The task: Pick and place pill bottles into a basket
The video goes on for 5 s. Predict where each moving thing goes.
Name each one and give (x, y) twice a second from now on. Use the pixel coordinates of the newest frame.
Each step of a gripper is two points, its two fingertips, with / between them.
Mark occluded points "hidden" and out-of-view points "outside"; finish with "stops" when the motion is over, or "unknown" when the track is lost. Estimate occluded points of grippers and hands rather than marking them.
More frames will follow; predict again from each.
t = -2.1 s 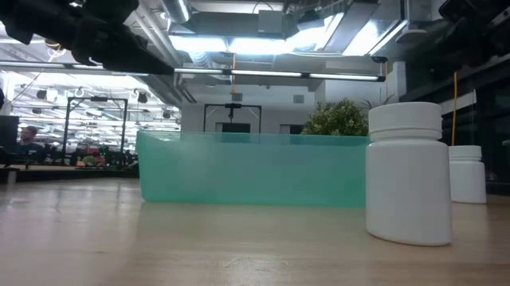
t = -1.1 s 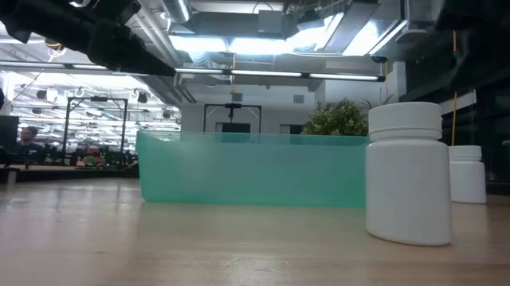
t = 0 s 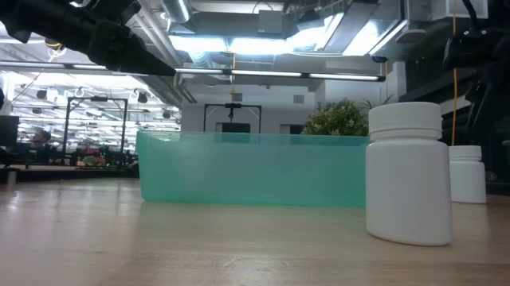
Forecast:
white pill bottle: (465, 175) (461, 174) (456, 174) (454, 174) (454, 174) (439, 157) (402, 115) (364, 85) (321, 102) (289, 122) (269, 143)
robot's right gripper: (480, 125)/(470, 134) (482, 140)/(470, 146) (472, 154)/(457, 156) (459, 159)/(445, 158) (453, 157)/(444, 157) (446, 152)/(438, 153) (426, 114)/(418, 118) (374, 60)/(367, 64) (328, 80)/(323, 83) (289, 107)/(285, 109) (274, 132)/(268, 131)

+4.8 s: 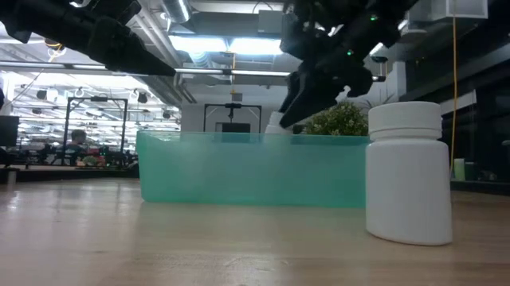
white pill bottle: (276, 138) (259, 149) (255, 157) (257, 161) stops
robot's right gripper: (281, 124)/(276, 123) (262, 136)/(258, 135) (255, 147)/(251, 146) (256, 148)/(252, 147) (256, 147)/(252, 146) (253, 137)/(250, 133) (266, 79)/(262, 81) (315, 52)/(312, 57) (343, 44)/(341, 46) (357, 59)/(357, 60) (371, 71)/(370, 71)

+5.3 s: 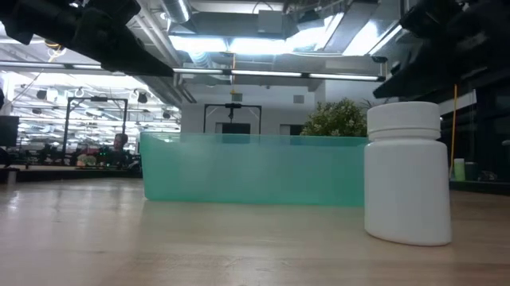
robot's right gripper: (376, 90)/(376, 90) (403, 80)/(403, 80) (456, 60)/(456, 60) (448, 71)/(446, 72) (461, 62)/(434, 71) (485, 40)/(415, 69) (476, 39)/(403, 68) (449, 104)/(375, 118) (441, 125)/(367, 136) (438, 110)/(364, 126) (442, 120)/(364, 136)

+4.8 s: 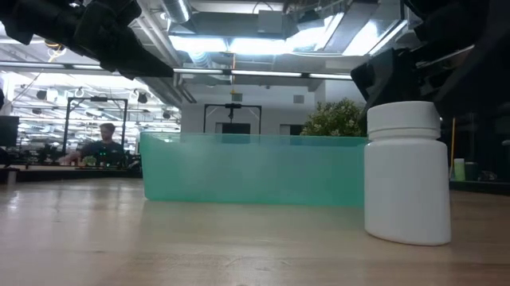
white pill bottle: (408, 173) (410, 174) (412, 174) (415, 154) (423, 69) (378, 38) (312, 48) (274, 76) (263, 111) (259, 132) (258, 153)
robot's right gripper: (438, 108)/(364, 126) (436, 121)/(354, 133) (437, 134)/(359, 142) (419, 136)/(369, 140) (444, 20)/(386, 46) outside/(363, 12) (321, 13)/(300, 28) (258, 53)/(255, 61) (255, 88)/(255, 92) (257, 106)/(258, 110) (247, 130)/(251, 132)

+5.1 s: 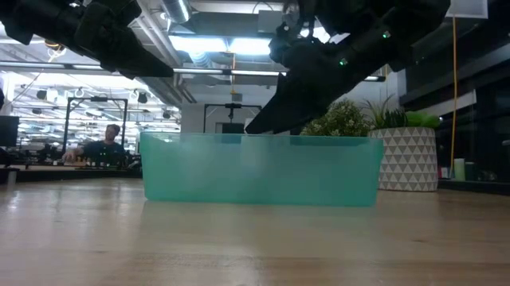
white pill bottle: (258, 157) (257, 160) (256, 162) (255, 165) stops
robot's right gripper: (248, 131)/(251, 134) (247, 133)/(250, 136) (242, 147)/(245, 149) (241, 145)/(244, 148) (239, 142)/(242, 146) (240, 143)/(243, 147) (237, 140)/(240, 143) (236, 117)/(239, 123) (279, 52)/(280, 58) (336, 57)/(335, 59) (363, 100)/(363, 100)

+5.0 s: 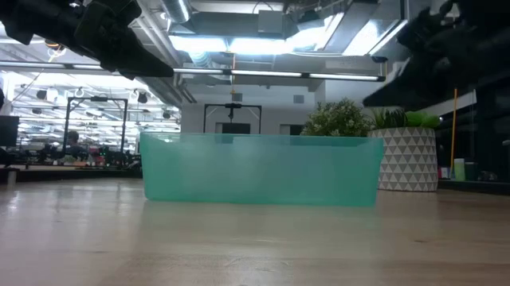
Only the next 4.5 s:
robot's left gripper: (173, 74)/(172, 74) (173, 74)/(172, 74) (173, 76)/(173, 75) (177, 69)/(176, 69) (175, 73)/(174, 73) (171, 104)/(171, 105) stops
robot's right gripper: (363, 100)/(363, 100) (362, 98)/(361, 99) (349, 101)/(349, 101) (336, 82)/(336, 82) (329, 97)/(329, 98) (324, 92)/(325, 92) (311, 102)/(312, 102) (305, 102)/(318, 103) (311, 105)/(339, 107) (305, 124)/(337, 128)

